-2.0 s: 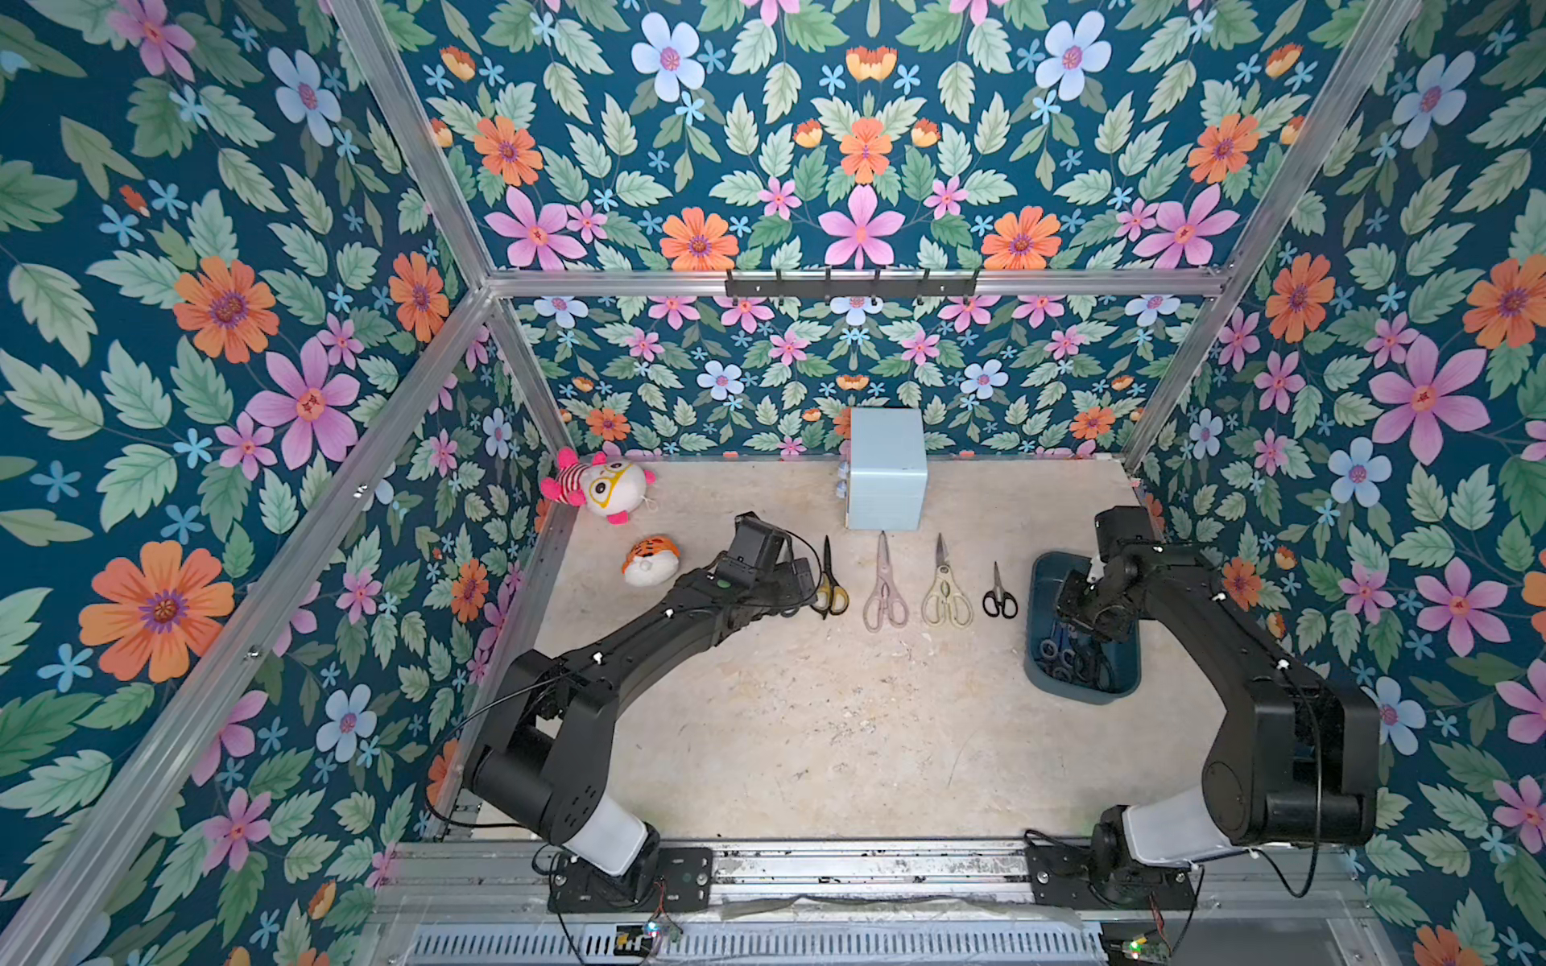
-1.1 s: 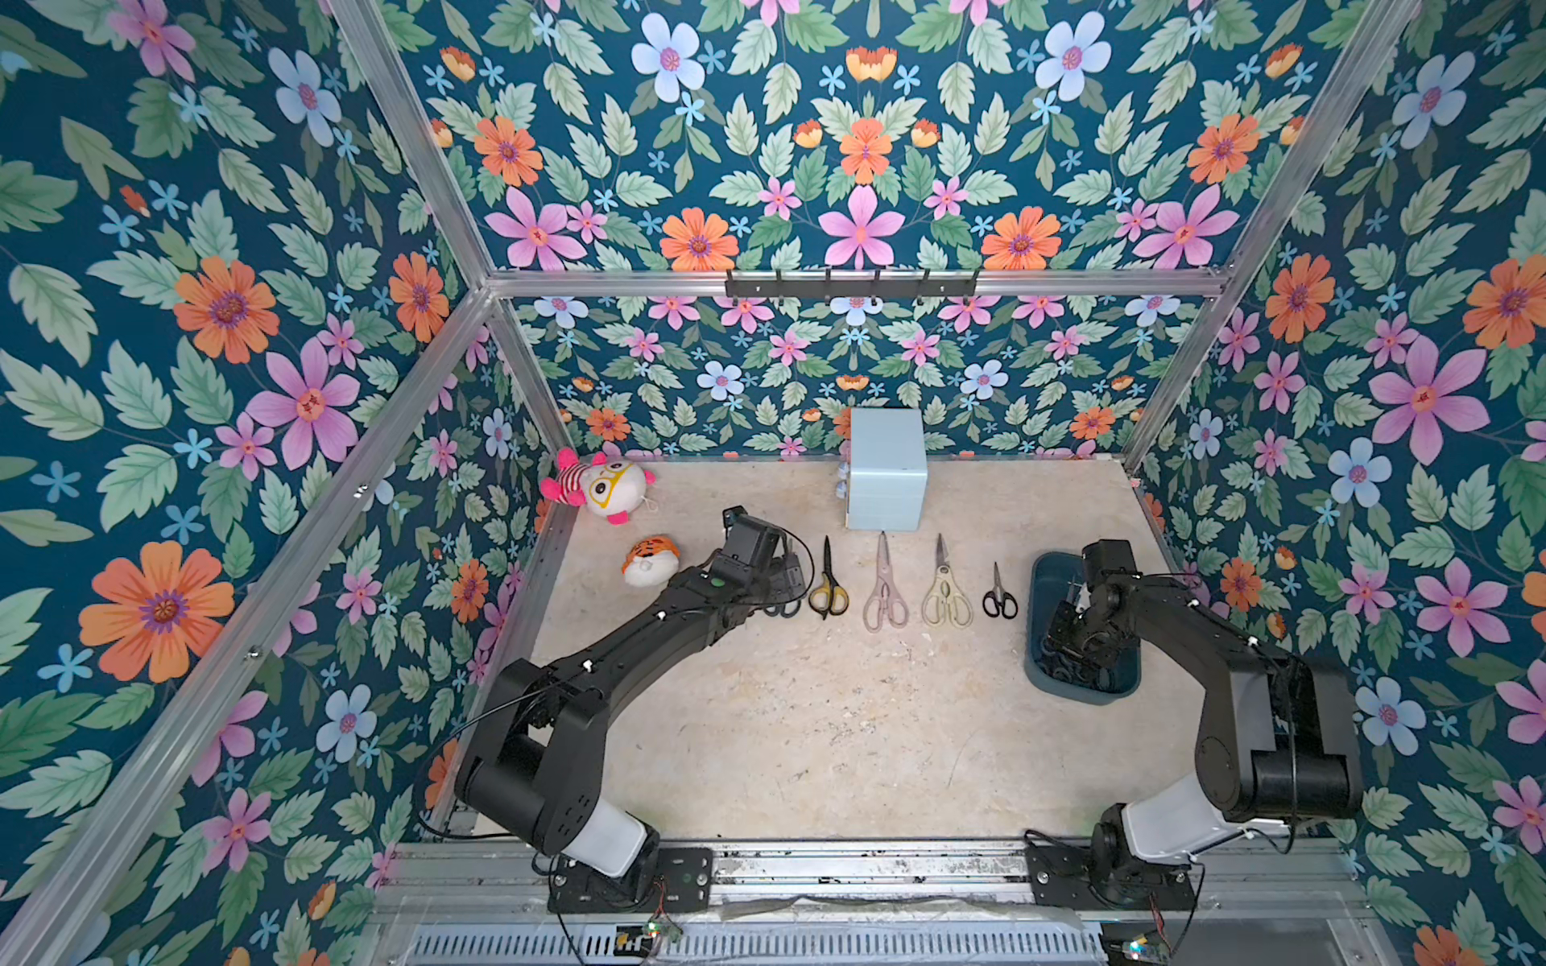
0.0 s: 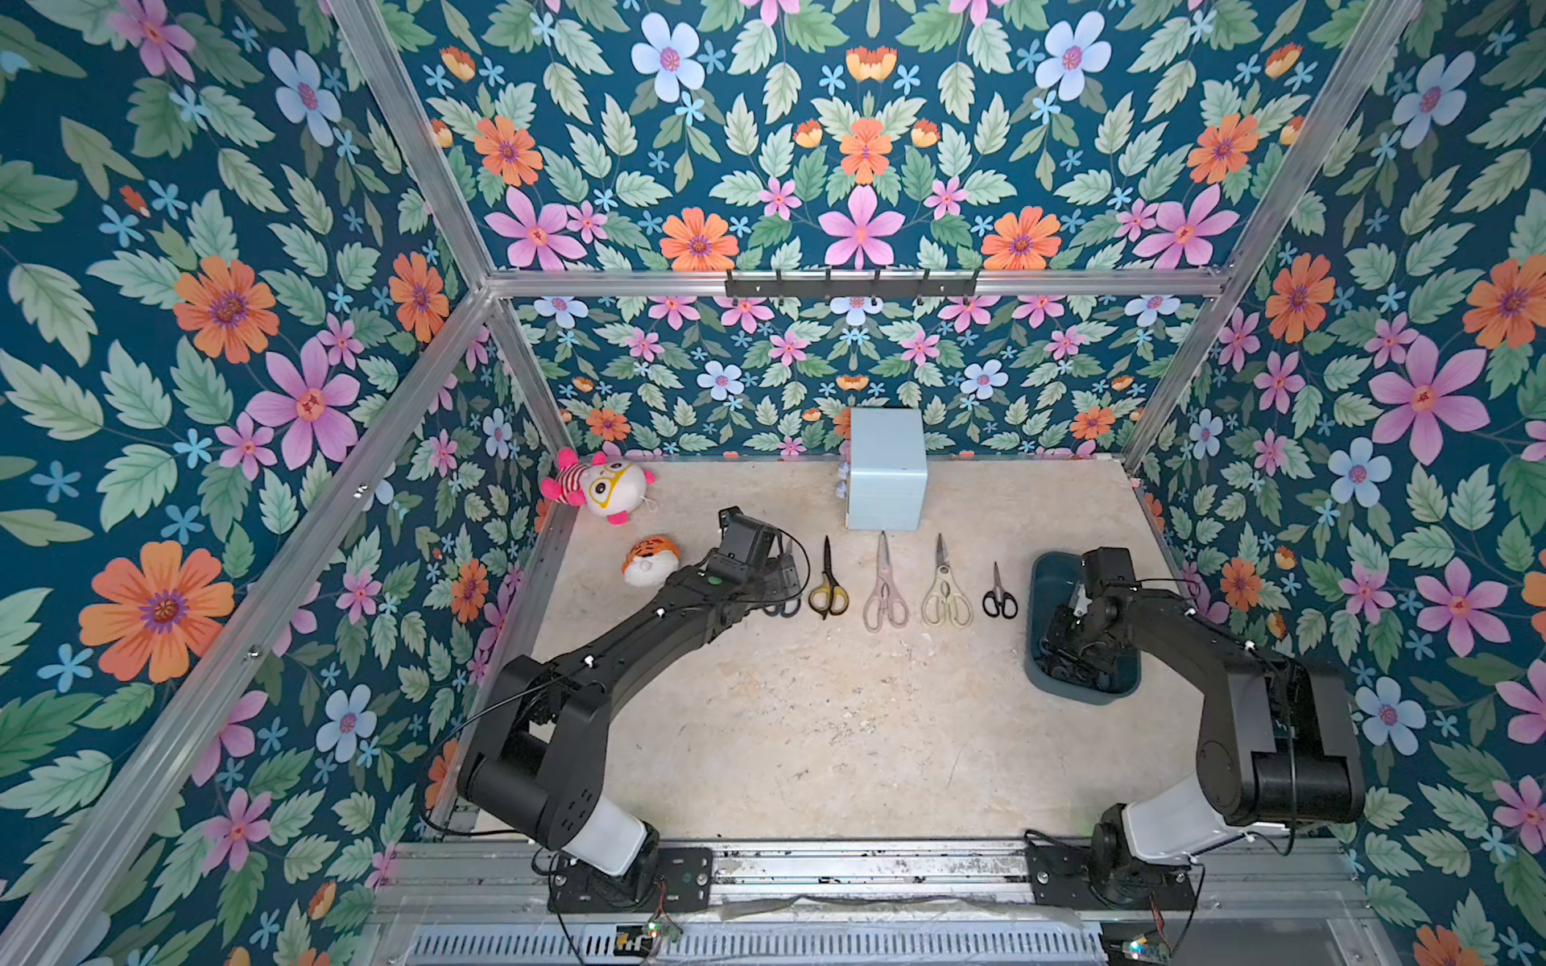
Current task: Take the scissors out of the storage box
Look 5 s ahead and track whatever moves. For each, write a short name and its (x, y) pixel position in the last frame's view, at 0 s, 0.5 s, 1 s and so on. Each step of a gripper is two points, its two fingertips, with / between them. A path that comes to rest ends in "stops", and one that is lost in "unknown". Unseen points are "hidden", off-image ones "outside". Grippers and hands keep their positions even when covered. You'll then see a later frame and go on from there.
blue-handled scissors: (1060, 635) (1058, 632) (1060, 624) (1049, 608) (953, 620) (872, 670) (829, 707) stops
robot's left gripper: (734, 589)/(789, 575) (731, 591)/(786, 576) (726, 596)/(781, 579) (721, 601)/(775, 581) (712, 618)/(763, 591) (702, 645)/(751, 614) (693, 657)/(744, 626) (685, 674)/(737, 643) (687, 652)/(740, 623) (717, 637)/(768, 612) (753, 617)/(803, 598)
robot's right gripper: (1046, 649)/(1061, 657) (1045, 643)/(1057, 649) (1052, 628)/(1063, 634) (1053, 618)/(1064, 624) (956, 636)/(967, 640) (854, 710)/(865, 711) (822, 734)/(834, 736) (823, 733)/(836, 735) (819, 688)/(839, 691) (985, 622)/(1003, 631) (1057, 645)/(1074, 655)

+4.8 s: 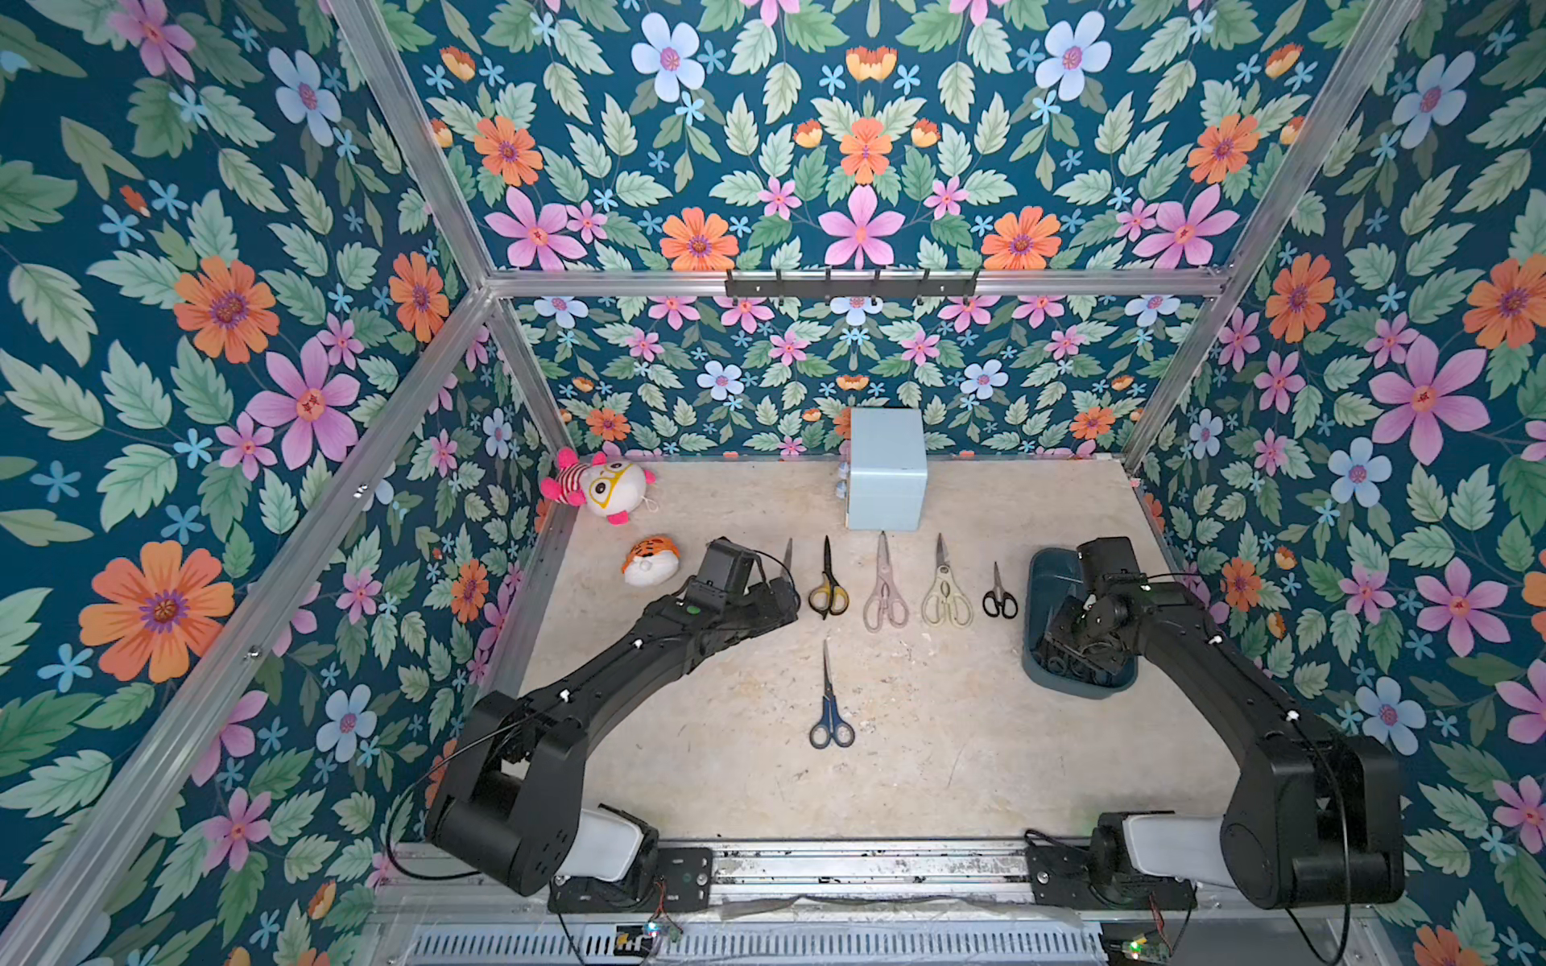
small black-handled scissors: (1058, 638) (1058, 638) (1058, 638) (1058, 638) (1058, 638) (1057, 636) (1056, 624) (1058, 604) (1005, 613) (930, 669) (895, 701)
robot's left gripper: (743, 623)/(794, 602) (759, 617)/(809, 601) (755, 617)/(806, 601) (752, 619)/(804, 603) (751, 623)/(802, 607) (751, 623)/(802, 607) (749, 623)/(801, 607) (747, 624)/(799, 607) (741, 628)/(792, 605) (733, 643)/(783, 616) (725, 649)/(775, 621)
robot's right gripper: (1057, 639)/(1075, 650) (1045, 655)/(1062, 664) (1046, 630)/(1062, 639) (1048, 613)/(1064, 621) (1045, 632)/(1062, 639) (1045, 641)/(1060, 646) (1051, 643)/(1055, 644) (1056, 609)/(1065, 612) (1006, 618)/(1015, 622) (915, 693)/(924, 695) (898, 730)/(908, 732)

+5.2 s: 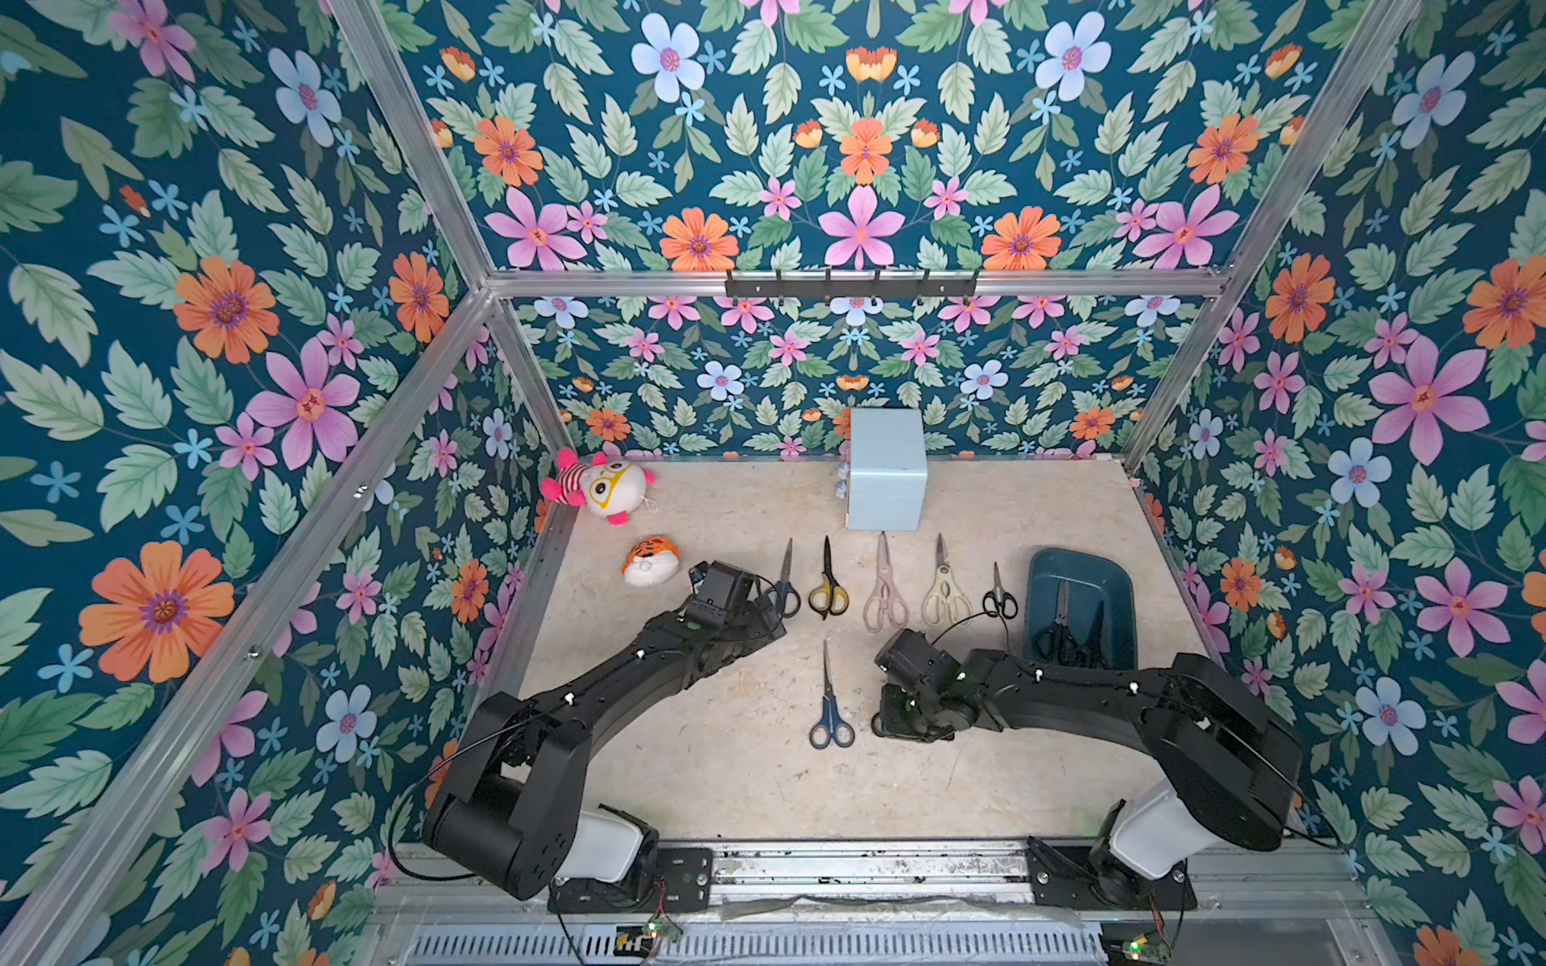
large black scissors with silver blades: (1060, 630) (1060, 630) (1060, 630) (1060, 630) (1060, 630) (1060, 630) (1060, 630) (1060, 626) (1060, 616) (1070, 592) (1036, 604)
robot's right gripper: (885, 726)/(895, 727) (880, 718)/(897, 720) (912, 651)/(932, 655) (1047, 630)/(1066, 639) (1062, 639)/(1082, 648) (1050, 641)/(1070, 649) (1046, 646)/(1064, 653) (1049, 642)/(1063, 647) (1051, 635)/(1060, 639) (1066, 601)/(1077, 605) (1027, 617)/(1037, 622)

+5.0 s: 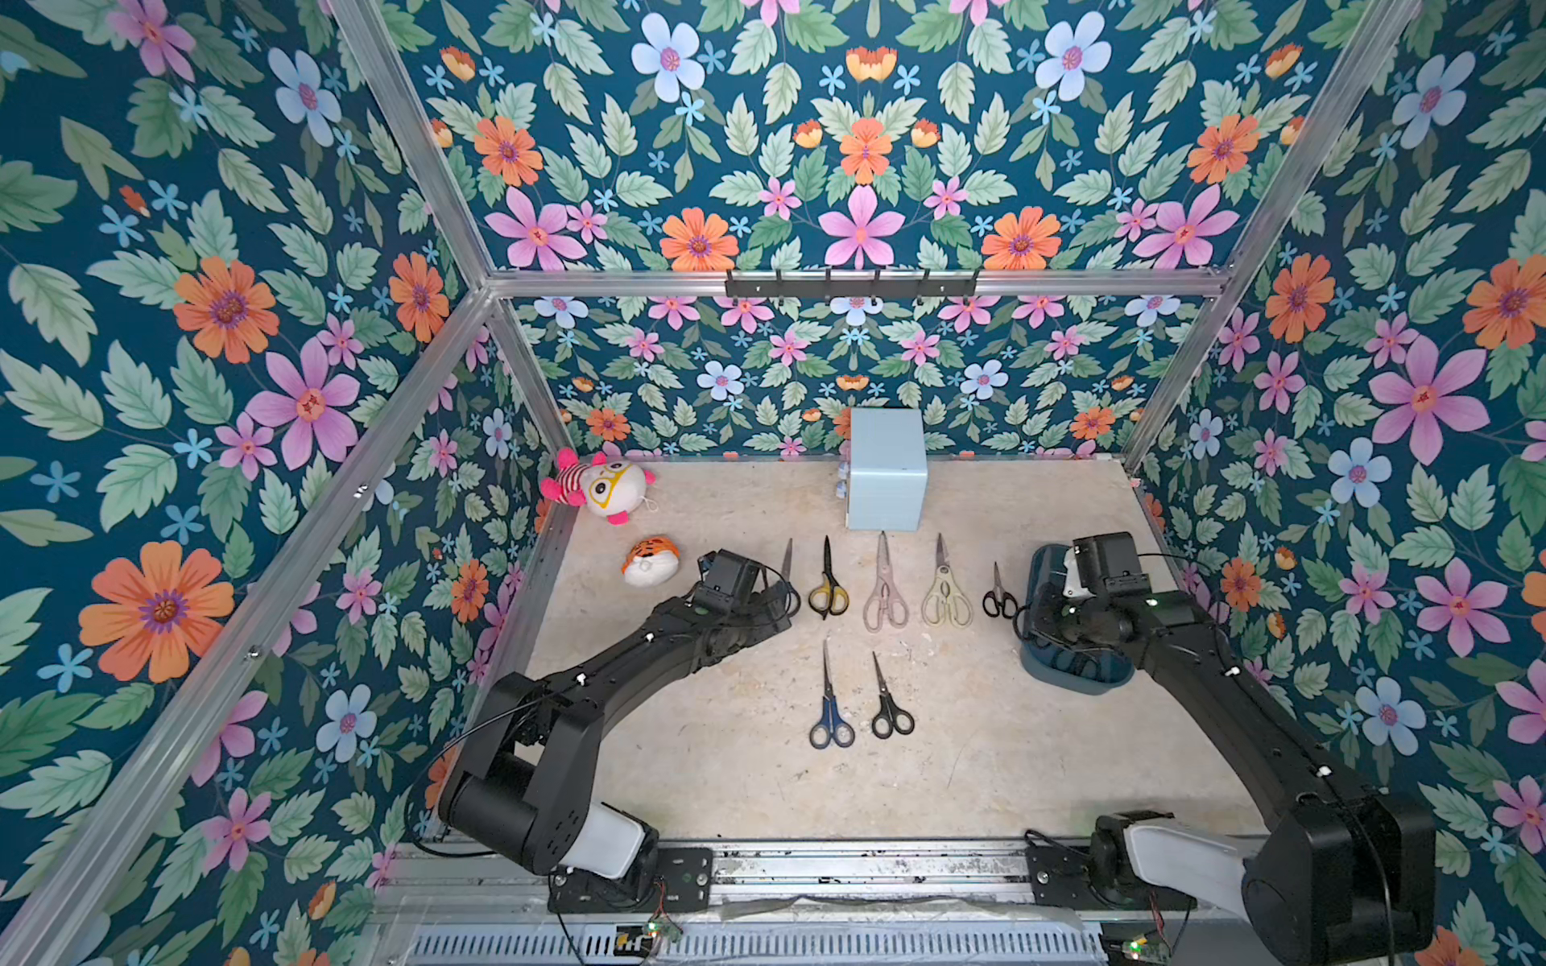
large black scissors with silver blades: (1036, 604) (967, 668) (948, 695) stops
robot's right gripper: (1028, 617)/(1037, 622) (941, 686)/(951, 688) (942, 718)/(952, 720) (939, 716)/(953, 718) (945, 665)/(966, 670) (1066, 628)/(1087, 639) (1074, 645)/(1094, 657) (1067, 639)/(1086, 649) (1071, 597)/(1089, 606) (1062, 629)/(1080, 638) (1065, 636)/(1084, 644)

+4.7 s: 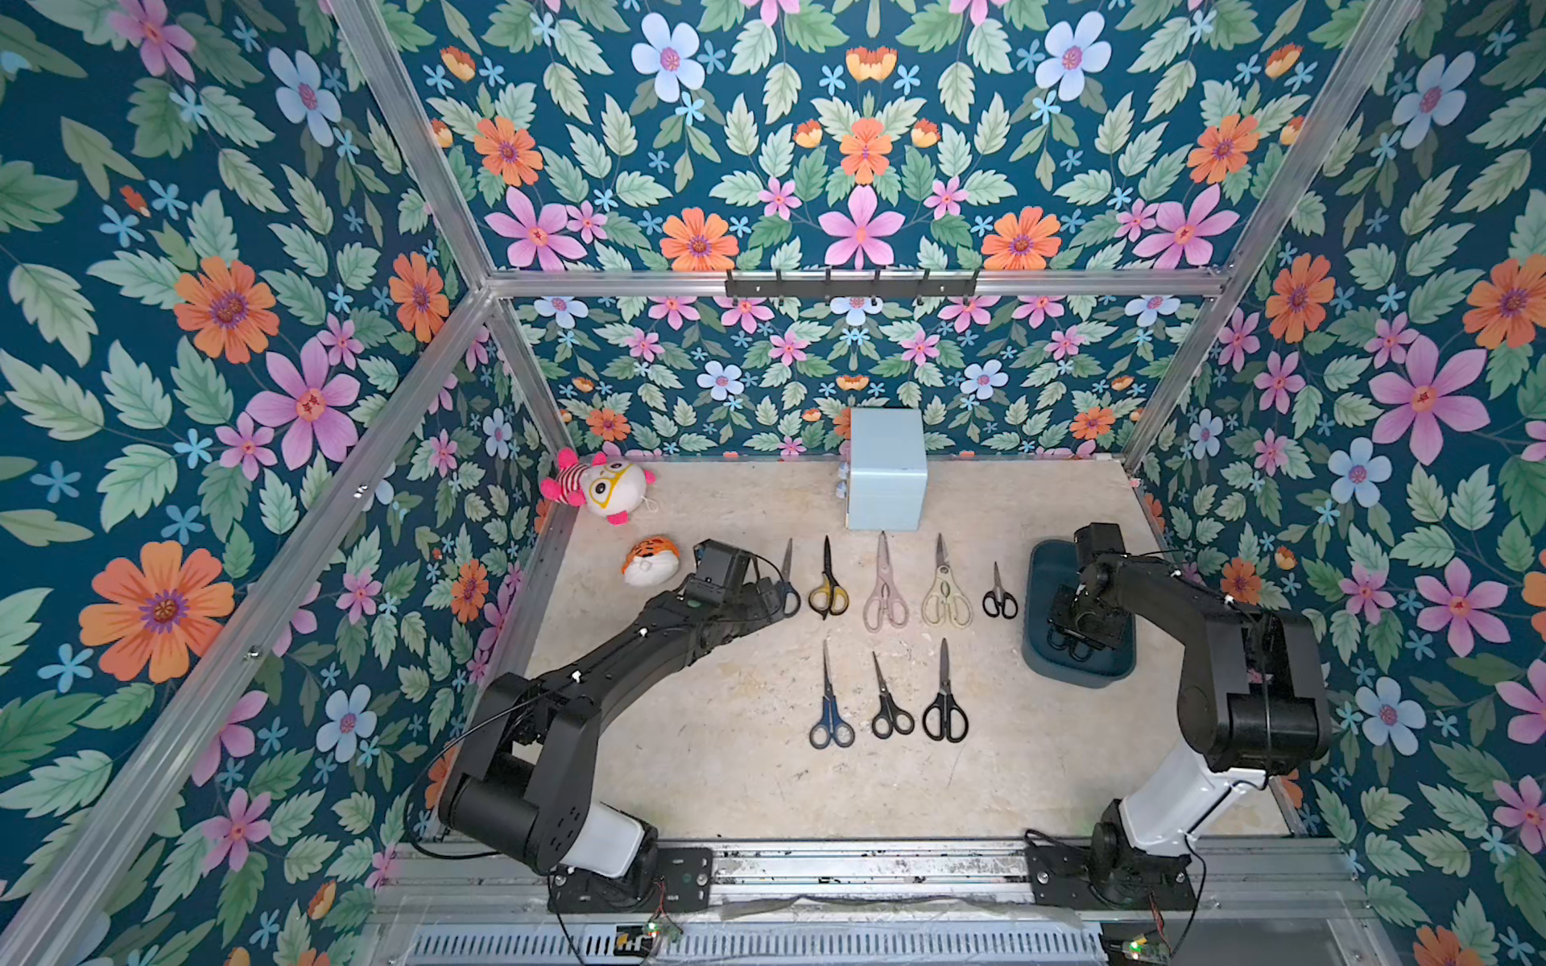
large all-black scissors: (1080, 625) (1082, 625) (1080, 609) (1086, 598) (1092, 586) (1043, 590) (997, 654) (996, 688) stops
robot's left gripper: (722, 625)/(774, 602) (722, 624)/(774, 601) (721, 623)/(773, 600) (721, 622)/(773, 600) (720, 625)/(772, 602) (715, 632)/(765, 604) (714, 634)/(762, 602) (708, 636)/(757, 605) (688, 641)/(739, 610) (650, 625)/(703, 595) (601, 611)/(658, 587)
robot's right gripper: (1062, 631)/(1080, 638) (1067, 636)/(1084, 644) (1067, 625)/(1075, 629) (1067, 625)/(1077, 629) (1078, 609)/(1089, 613) (1050, 586)/(1061, 590) (970, 672)/(981, 674) (989, 704)/(1000, 707) (996, 709)/(1008, 712) (984, 676)/(1012, 683) (1078, 591)/(1102, 605)

